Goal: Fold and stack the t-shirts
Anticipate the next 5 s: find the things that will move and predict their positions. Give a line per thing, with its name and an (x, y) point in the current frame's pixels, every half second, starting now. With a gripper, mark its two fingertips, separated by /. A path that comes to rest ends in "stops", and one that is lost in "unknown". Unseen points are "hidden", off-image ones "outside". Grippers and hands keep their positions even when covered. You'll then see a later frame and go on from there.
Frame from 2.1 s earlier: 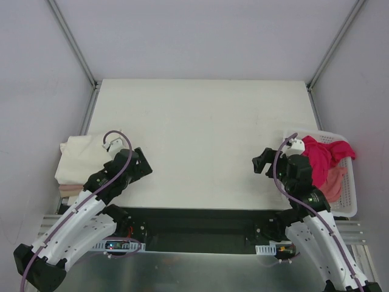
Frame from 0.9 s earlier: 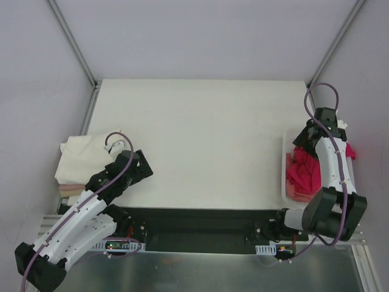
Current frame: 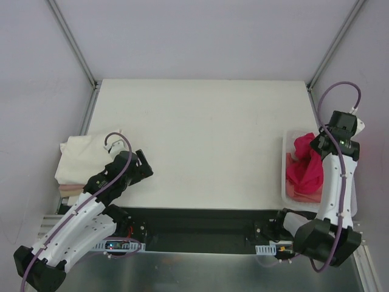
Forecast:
crimson t-shirt: (309, 163) (314, 125) (225, 93) (207, 146) (211, 151) (211, 152) (211, 152) (208, 152) (204, 148) (215, 153) (195, 143)
robot's left gripper: (129, 176)/(150, 167) (130, 176)/(150, 168) (131, 176)/(151, 168) (133, 178)/(153, 169) (139, 170)/(159, 162) (159, 137)/(177, 130) (176, 134)/(176, 134) (169, 131)/(169, 131) (137, 113)/(137, 113) (95, 118)/(96, 118) (111, 68)/(111, 67)
robot's right gripper: (318, 147)/(318, 147) (329, 77)/(329, 77) (247, 42)/(247, 42) (245, 116)/(250, 118) (247, 132)/(267, 135) (223, 137)/(243, 135) (220, 136)/(235, 133) (233, 134)/(233, 134) (271, 110)/(271, 110) (304, 117)/(304, 117) (277, 69)/(277, 69)

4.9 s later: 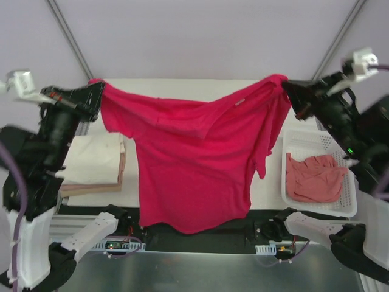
crimson t-shirt: (194, 152) (196, 77) (206, 119) (222, 132) (223, 132) (223, 136) (214, 151) (205, 159) (204, 157) (200, 150) (205, 152)
robot's left gripper: (103, 79)/(104, 79) (113, 16)/(113, 15) (124, 122)/(129, 120) (132, 166)/(146, 155) (158, 163)/(174, 154) (176, 149)/(192, 140) (161, 143)/(175, 132) (160, 138)/(176, 130) (160, 172)/(179, 165) (159, 139)/(177, 132) (167, 121)/(185, 117)
robot's right gripper: (284, 80)/(284, 80) (272, 24)/(272, 24) (255, 120)/(258, 118) (240, 172)/(258, 170) (236, 168)/(255, 169) (221, 177)/(240, 175) (162, 213)/(177, 203) (176, 180)/(192, 170) (226, 160)/(246, 159) (222, 166)/(241, 168) (206, 195)/(225, 191)

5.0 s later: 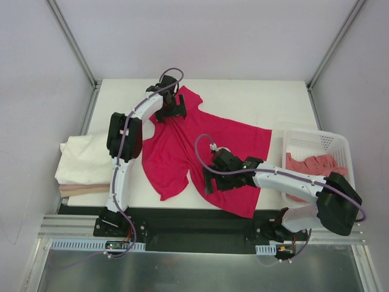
crimson t-shirt: (205, 152) (205, 152) (205, 152) (203, 139) (204, 133) (204, 133) (204, 134) (202, 135) (198, 142) stops
robot's left gripper: (167, 122)/(185, 118) (160, 131)/(181, 128) (162, 155)/(181, 152) (158, 146)/(177, 141) (159, 147)/(177, 142) (152, 175)/(170, 169) (153, 188)/(162, 183) (159, 184)/(159, 184) (156, 203)/(157, 203) stops
robot's right gripper: (206, 192)/(225, 188) (226, 159)/(247, 160) (231, 151)/(249, 153) (230, 123)/(247, 127) (238, 116)/(253, 122) (241, 144)/(261, 146) (246, 165)/(265, 171) (247, 166)/(266, 172) (247, 168)/(267, 175) (252, 167)/(270, 178) (260, 173)/(270, 180)

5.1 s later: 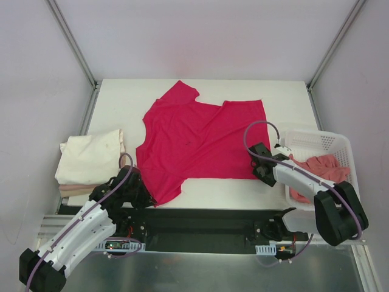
crimson t-shirt: (198, 142) (200, 144) (202, 146) (203, 142) (205, 136) (205, 133) (205, 130) (205, 130) (204, 133) (202, 145) (203, 156)
robot's left gripper: (156, 203)/(156, 202) (158, 201)/(158, 201) (158, 203)/(158, 202) (161, 184)/(161, 184) (168, 147)/(168, 147) (165, 124)/(165, 124) (167, 115)/(171, 114) (158, 126)/(176, 121) (157, 152)/(175, 144) (149, 174)/(166, 165) (154, 175)/(172, 168)
robot's right gripper: (260, 174)/(269, 180) (266, 180)/(266, 180) (268, 190)/(268, 190) (267, 176)/(267, 176) (269, 159)/(269, 159) (267, 149)/(267, 149) (267, 142)/(269, 143) (242, 138)/(261, 143) (233, 155)/(251, 159) (234, 171)/(252, 175) (237, 179)/(256, 182)

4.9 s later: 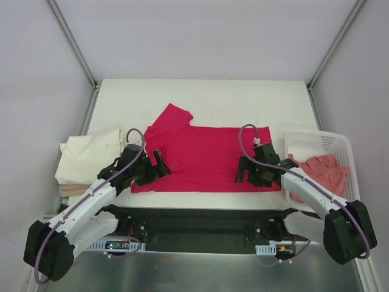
crimson t-shirt: (203, 156) (203, 156) (203, 156) (203, 156) (203, 156) (203, 156) (203, 156) (203, 156) (203, 156) (201, 159) (202, 166)
robot's left gripper: (153, 179)/(171, 172) (163, 169)/(174, 165) (171, 165)/(172, 165) (180, 155)/(180, 155) (178, 151)/(196, 147) (170, 164)/(190, 159) (187, 153)/(206, 149) (186, 145)/(206, 142) (164, 162)/(185, 158) (154, 183)/(173, 176) (149, 191)/(168, 182)
robot's right gripper: (236, 181)/(255, 184) (241, 177)/(260, 180) (246, 177)/(266, 180) (247, 177)/(268, 180) (248, 176)/(269, 179) (247, 176)/(268, 178) (248, 175)/(268, 178) (244, 175)/(265, 177) (230, 178)/(250, 178) (230, 182)/(250, 182) (234, 185)/(255, 185)

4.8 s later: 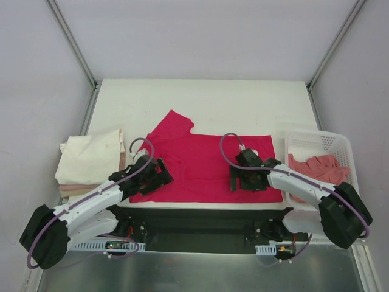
crimson t-shirt: (202, 165) (202, 166) (201, 167) (201, 168) (201, 168) (201, 168) (201, 170) (201, 170) (202, 171) (203, 173) (205, 177)
robot's left gripper: (153, 189)/(171, 180) (151, 157)/(172, 150) (152, 104)/(171, 101) (160, 109)/(173, 109) (168, 114)/(168, 114) (166, 117)/(166, 117) (168, 121)/(168, 121) (164, 131)/(165, 131) (165, 133)/(165, 133) (160, 145)/(161, 145) (153, 160)/(153, 160)
robot's right gripper: (233, 189)/(253, 189) (237, 156)/(259, 157) (250, 148)/(271, 151) (249, 149)/(270, 153) (250, 152)/(271, 155) (252, 129)/(272, 134) (254, 129)/(271, 135) (258, 134)/(270, 138) (264, 137)/(264, 137) (263, 139)/(263, 139) (268, 145)/(268, 145)

